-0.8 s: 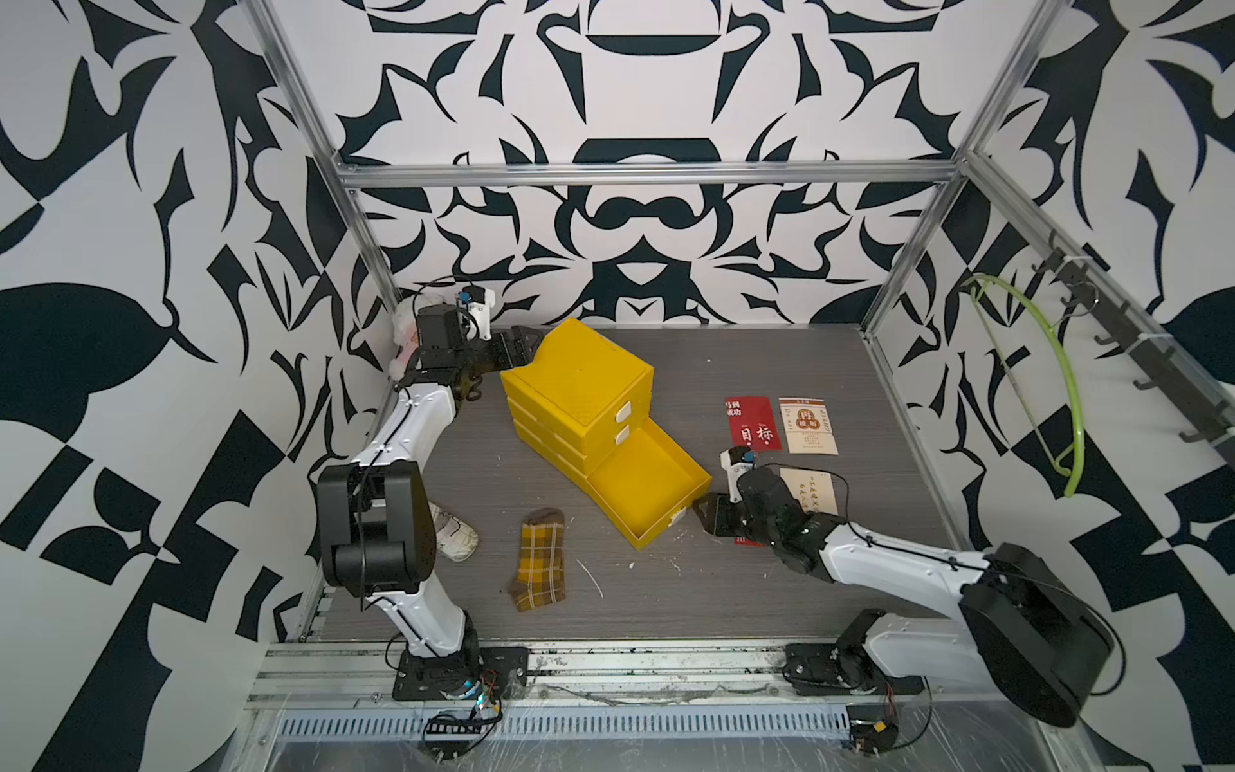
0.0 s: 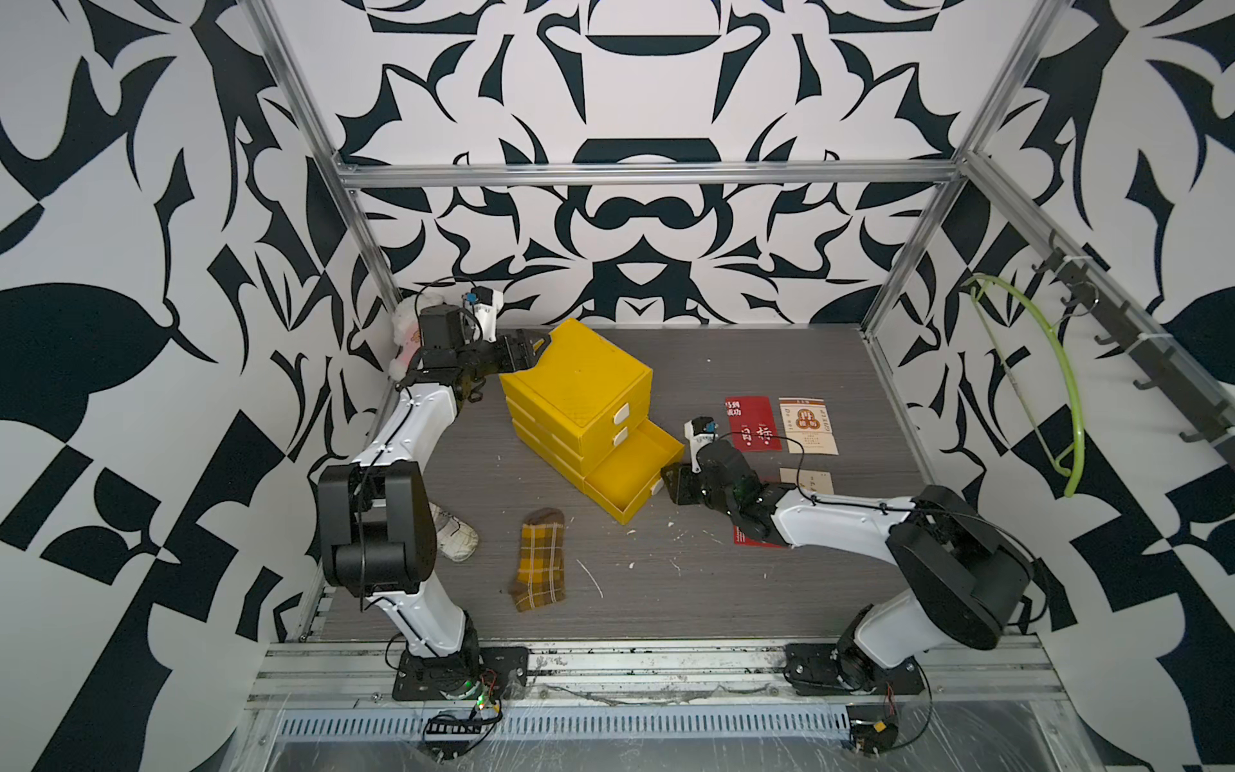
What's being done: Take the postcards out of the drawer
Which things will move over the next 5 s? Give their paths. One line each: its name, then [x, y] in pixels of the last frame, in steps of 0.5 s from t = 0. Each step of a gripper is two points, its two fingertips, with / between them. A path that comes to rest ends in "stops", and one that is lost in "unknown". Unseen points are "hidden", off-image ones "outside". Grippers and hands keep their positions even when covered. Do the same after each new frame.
yellow drawer: [619, 461] [599, 448] [585, 438] [581, 434] stops
robot's left gripper: [521, 342]/[550, 339] [525, 346]/[552, 341] [525, 346]/[553, 342] [525, 346]/[553, 342] [525, 347]/[553, 341] [523, 347]/[551, 341] [516, 343]/[550, 336] [458, 353]/[505, 344] [436, 462]/[483, 447] [447, 437]/[493, 426] [469, 439]/[516, 436]
robot's right gripper: [662, 472]/[677, 472] [631, 451]/[643, 450] [617, 446]/[630, 446] [618, 447]/[629, 447] [630, 464]/[631, 464] [618, 455]/[619, 456] [640, 445]/[644, 444] [777, 403]/[815, 403] [812, 451]/[848, 453] [804, 448]/[838, 448] [781, 449]/[830, 448]

